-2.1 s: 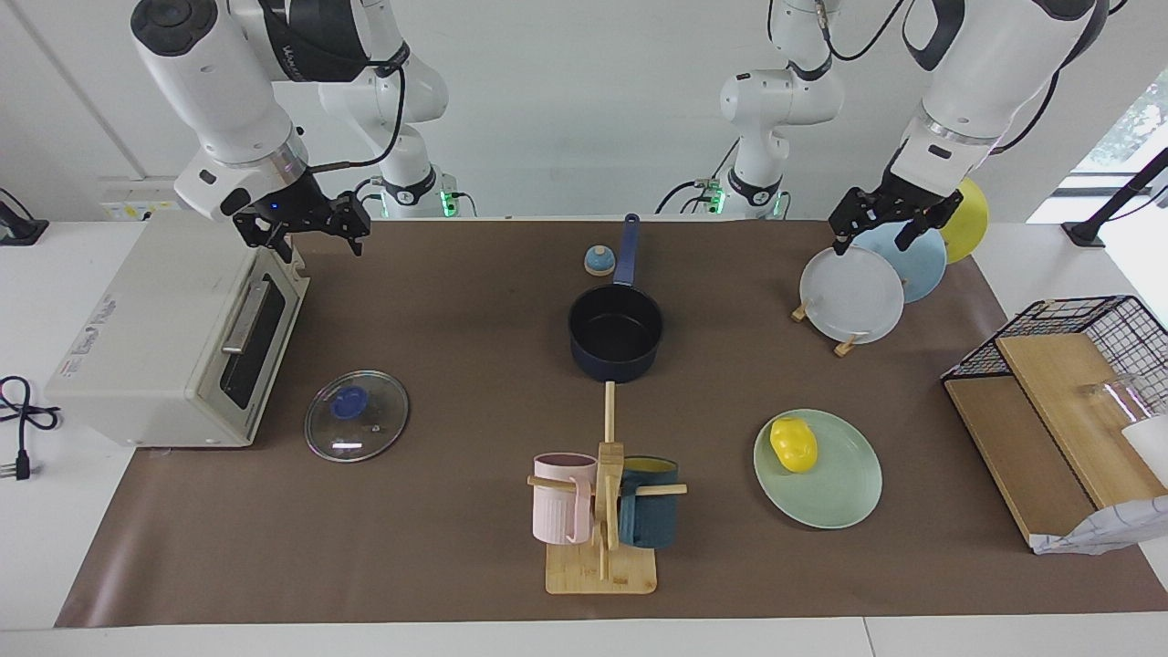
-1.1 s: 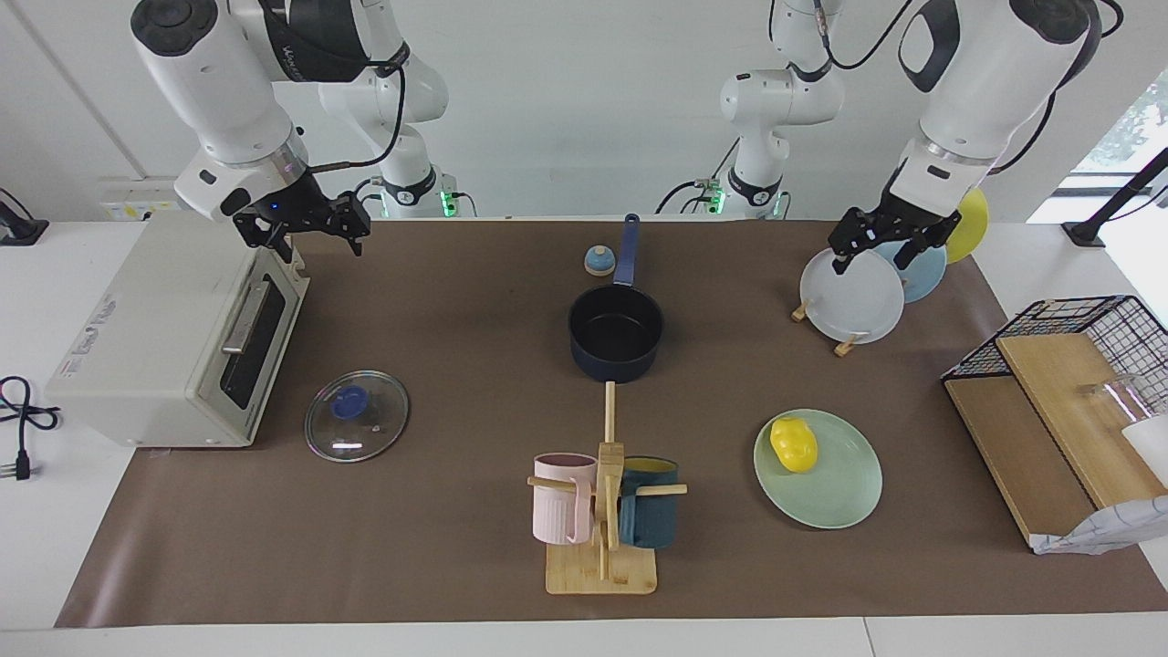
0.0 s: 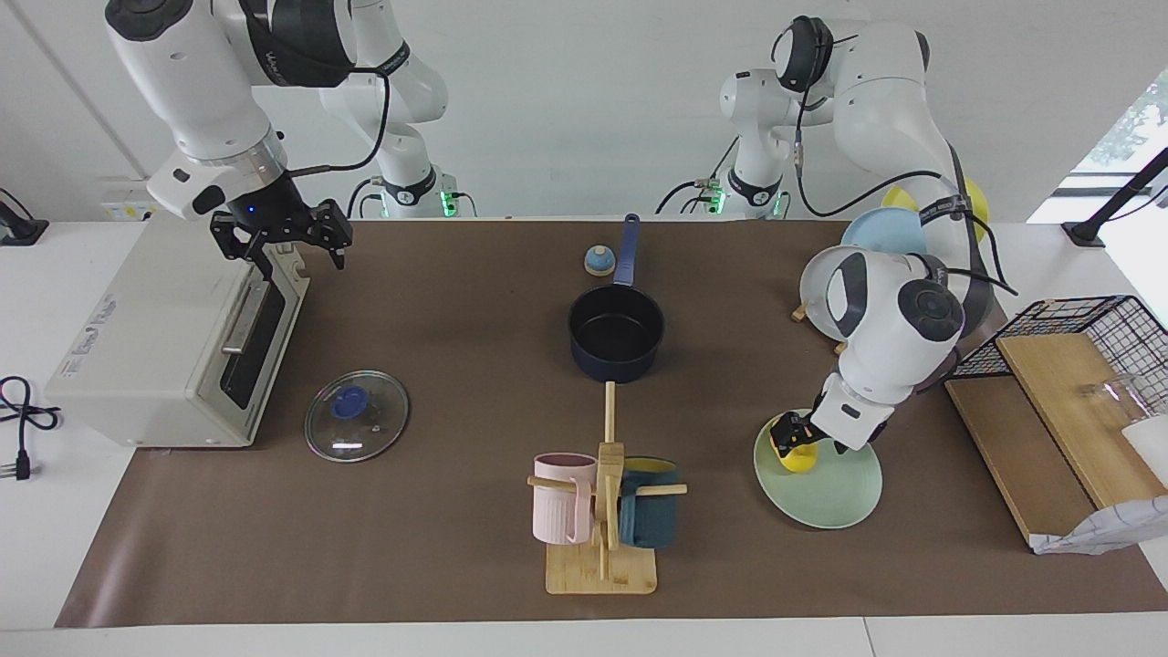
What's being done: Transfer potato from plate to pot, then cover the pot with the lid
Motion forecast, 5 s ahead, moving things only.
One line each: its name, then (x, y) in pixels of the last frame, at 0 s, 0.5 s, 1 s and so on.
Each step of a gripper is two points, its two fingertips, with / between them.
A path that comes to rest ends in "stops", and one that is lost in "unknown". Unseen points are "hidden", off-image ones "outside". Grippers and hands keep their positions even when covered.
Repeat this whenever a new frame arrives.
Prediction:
yellow potato: (794, 443) (794, 445) (794, 445) (797, 444) (805, 438) (787, 368) (694, 334) (637, 318) (628, 318) (631, 327) (627, 332)
glass lid with blue knob: (356, 414) (356, 414) (356, 414) (356, 414) (356, 414) (356, 414) (354, 414) (350, 412) (356, 402) (391, 385) (439, 362)
robot's left gripper: (787, 451)/(839, 447) (783, 456)/(833, 451) (775, 454)/(823, 445) (782, 452)/(818, 445) (792, 446)/(826, 439) (776, 374)/(812, 364) (648, 334)/(682, 322) (622, 324)/(653, 315) (612, 324)/(643, 315) (608, 324)/(647, 312) (615, 318)/(659, 303)
robot's right gripper: (271, 272)/(338, 265) (283, 361)/(347, 352) (312, 412)/(370, 399) (325, 423)/(379, 407) (329, 419)/(380, 403) (331, 419)/(372, 406) (339, 417)/(368, 408) (337, 416)/(366, 406) (341, 404)/(372, 393) (378, 388)/(408, 376) (417, 365)/(448, 356)

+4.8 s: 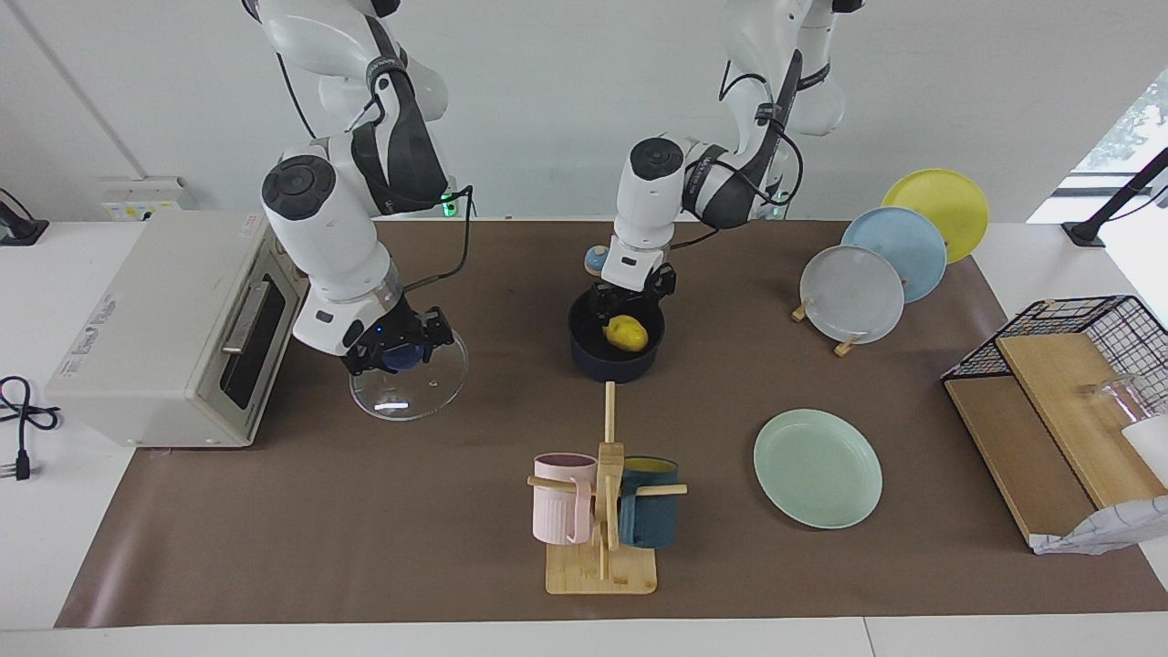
glass lid with blue knob: (407, 372) (475, 350) (543, 321) (602, 305) (628, 314) (619, 328) stops
robot's left gripper: (607, 323)/(650, 310) (649, 304)/(696, 287) (767, 262)/(822, 252) (842, 239)/(898, 232) (848, 237)/(903, 229) (847, 265)/(902, 258) (859, 268)/(917, 263) (864, 253)/(925, 253) stops
robot's right gripper: (395, 375)/(427, 364) (460, 350)/(492, 342) (527, 323)/(556, 318) (590, 300)/(616, 296) (623, 319)/(646, 316) (606, 334)/(629, 332) stops

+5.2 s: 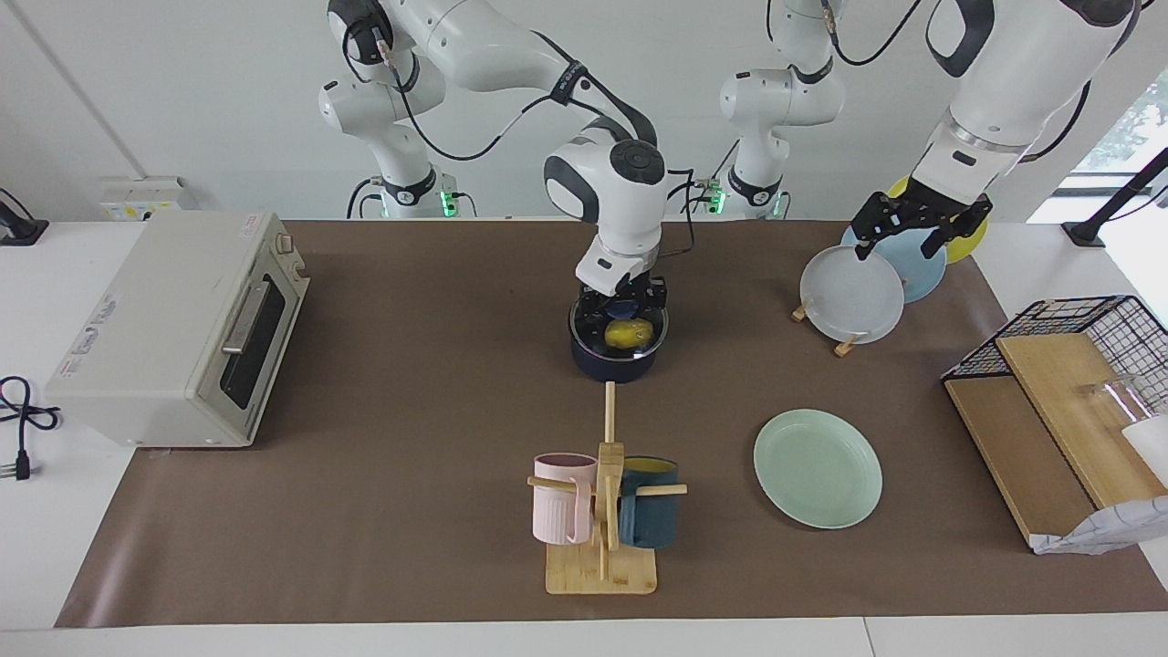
robot's right gripper: (608, 324)/(631, 322) (608, 325)/(631, 322) (606, 326)/(636, 322) (609, 326)/(632, 323) (609, 326)/(631, 324) (606, 328)/(628, 325) (594, 327)/(640, 321) (568, 316)/(624, 314) (408, 285)/(474, 283) (303, 243)/(372, 234) (268, 235)/(336, 228)

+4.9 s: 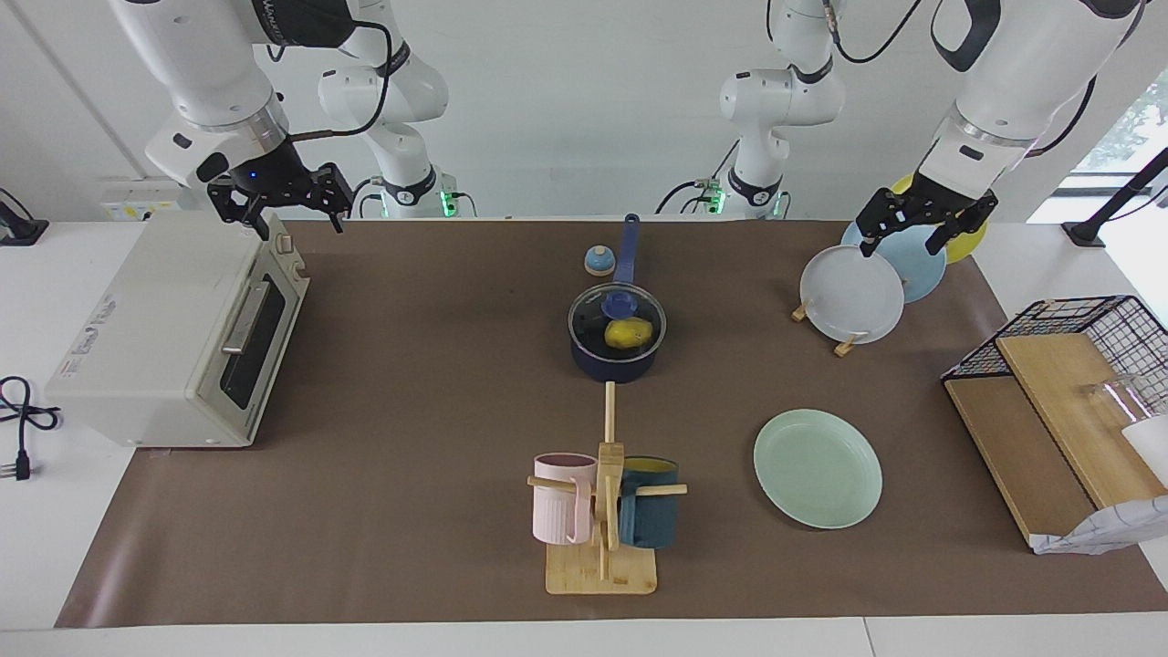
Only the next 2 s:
robot's right gripper: (268, 235)/(337, 229) (261, 234)/(329, 228) (248, 227)/(316, 222) (243, 233)/(309, 229) (241, 236)/(307, 233)

